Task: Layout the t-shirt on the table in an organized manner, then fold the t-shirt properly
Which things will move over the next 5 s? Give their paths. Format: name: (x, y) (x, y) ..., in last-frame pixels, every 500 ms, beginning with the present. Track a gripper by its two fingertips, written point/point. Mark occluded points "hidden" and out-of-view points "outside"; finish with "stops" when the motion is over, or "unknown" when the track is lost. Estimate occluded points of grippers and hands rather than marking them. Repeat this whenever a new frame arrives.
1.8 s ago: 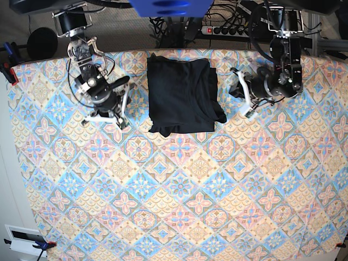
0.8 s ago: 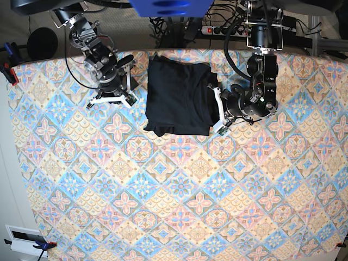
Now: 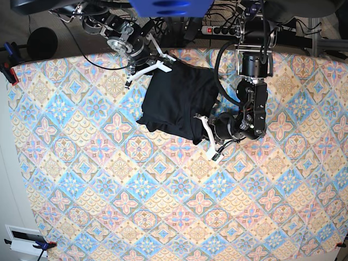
black folded t-shirt: (179, 99) (183, 101) (190, 103) (197, 108) (199, 113) (200, 119) (200, 126) (199, 134) stops
robot's left gripper: (198, 129)/(197, 129) (220, 143)/(220, 143) (269, 142)/(269, 142) (268, 125)/(268, 125) (268, 122)/(268, 122) (267, 120)/(267, 120) (267, 117)/(266, 117) (266, 115)/(266, 115) (266, 108)/(265, 108) (268, 106)/(268, 106) (279, 101)/(279, 101)
robot's right gripper: (151, 61)/(151, 61) (157, 65)/(157, 65) (174, 66)/(174, 66) (194, 71)/(194, 71) (208, 79)/(208, 79) (208, 87)/(208, 87) (204, 103)/(204, 103) (243, 91)/(243, 91) (230, 115)/(230, 115) (239, 125)/(239, 125) (225, 143)/(225, 143)

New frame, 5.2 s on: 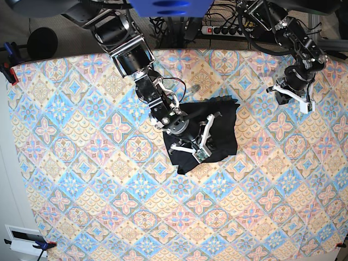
black folded t-shirt: (200, 134) (200, 133) (158, 132) (116, 123) (79, 119) (66, 118) (62, 117) stops
robot's right gripper: (212, 143)/(212, 143) (204, 140)/(204, 140) (151, 133)/(151, 133) (111, 122)/(111, 122) (70, 120)/(70, 120) (60, 118)/(60, 118) (54, 156)/(54, 156) (80, 146)/(80, 146) (92, 117)/(92, 117) (96, 105)/(96, 105) (86, 96)/(86, 96)

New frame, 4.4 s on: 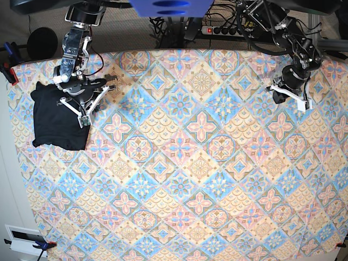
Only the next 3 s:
robot's left gripper: (276, 100)/(276, 100) (276, 99)/(275, 99) (273, 102)/(273, 102) (279, 96)/(279, 96) (263, 43)/(263, 43) (234, 15)/(234, 15) (202, 26)/(202, 26)
robot's right gripper: (96, 106)/(96, 106) (86, 97)/(86, 97) (80, 98)/(80, 98) (60, 75)/(60, 75) (58, 32)/(58, 32) outside (123, 12)/(123, 12)

